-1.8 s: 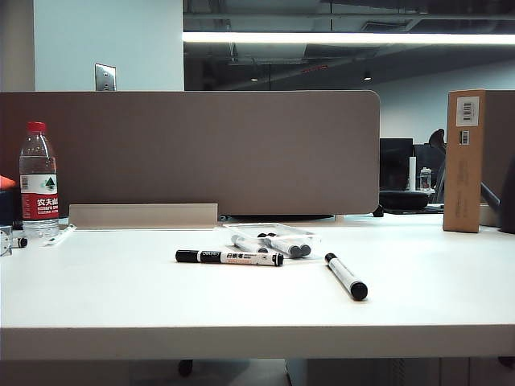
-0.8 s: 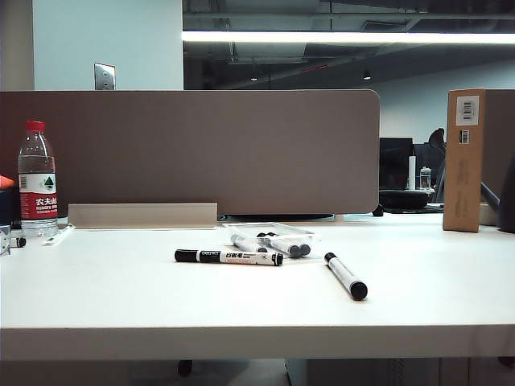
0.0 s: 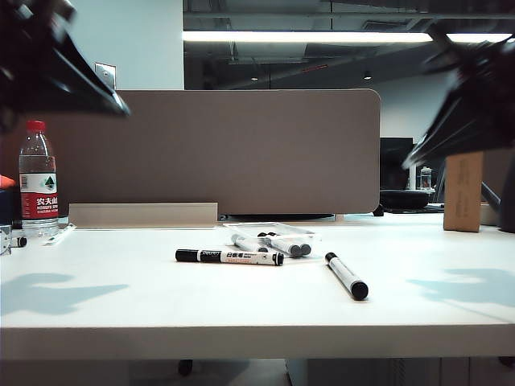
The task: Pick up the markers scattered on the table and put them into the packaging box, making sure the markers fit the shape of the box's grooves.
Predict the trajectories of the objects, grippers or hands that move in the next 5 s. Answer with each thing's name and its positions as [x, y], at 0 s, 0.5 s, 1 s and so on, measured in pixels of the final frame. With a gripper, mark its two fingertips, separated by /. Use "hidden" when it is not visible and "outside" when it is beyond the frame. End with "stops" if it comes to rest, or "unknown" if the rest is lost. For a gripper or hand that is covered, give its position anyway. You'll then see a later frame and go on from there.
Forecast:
black-capped whiteboard marker: [346, 276] [346, 276] [346, 276] [350, 263] [355, 248] [299, 205] [271, 211] [264, 224] [267, 239] stops
robot's left gripper: [126, 115]/[126, 115] [133, 191]/[133, 191] [139, 189]/[139, 189] [179, 155]/[179, 155] [164, 163]/[164, 163] [170, 148]/[170, 148] [174, 139]/[174, 139] [173, 142]/[173, 142] [158, 144]/[158, 144] [89, 112]/[89, 112] [74, 108]/[74, 108]
robot's right gripper: [408, 163]/[410, 165] [320, 220]/[370, 244] [329, 268]/[369, 276] [351, 277]/[358, 278] [344, 247]/[351, 248] [283, 182]/[287, 184] [264, 213]/[269, 214] [257, 211]/[262, 213] [238, 201]/[257, 209] [191, 204]/[208, 211] [183, 249]/[201, 243]

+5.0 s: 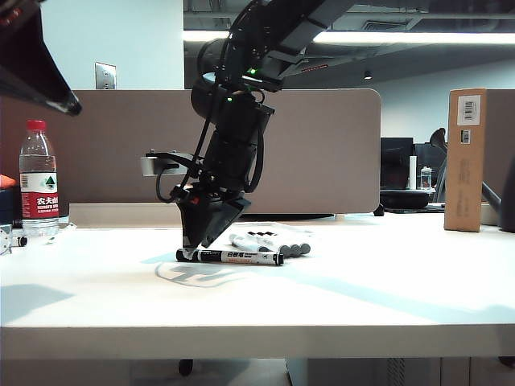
black-capped whiteboard marker: [229, 257] [229, 257] [228, 258] [226, 260] [220, 262] [216, 264] [215, 265] [218, 242] [247, 199] [256, 212] [257, 227]
robot's left gripper: [74, 108]/[74, 108] [68, 103]/[68, 103] [68, 103]/[68, 103] [65, 104]/[65, 104] [65, 104]/[65, 104] [63, 108]/[63, 108] [43, 130]/[43, 130] [51, 124]/[51, 124] [103, 120]/[103, 120] [141, 92]/[141, 92] [140, 94]/[140, 94]
robot's right gripper: [183, 249]/[201, 243] [190, 256]/[207, 250] [197, 253]/[201, 252] [199, 232]/[200, 232] [191, 231]/[203, 231] [193, 264]/[208, 263] [190, 271]/[199, 268] [201, 262]/[205, 261] [233, 189]/[237, 191] [250, 198]/[254, 199] [240, 214]/[255, 218]

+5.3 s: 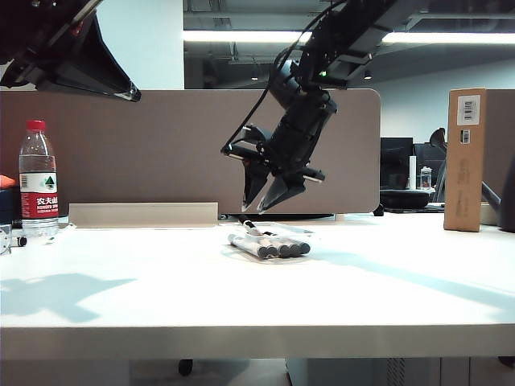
black-capped whiteboard marker: [258, 236] [258, 236] [267, 244] stops
robot's left gripper: [136, 96]/[136, 96] [136, 96]/[136, 96] [136, 96]/[136, 96] [134, 103]/[134, 103] [122, 79]/[122, 79] outside outside outside outside outside outside
robot's right gripper: [242, 208]/[257, 212] [244, 222]/[259, 225] [256, 235]/[262, 236] [259, 192]/[260, 192] [270, 124]/[271, 124] outside outside outside outside stops

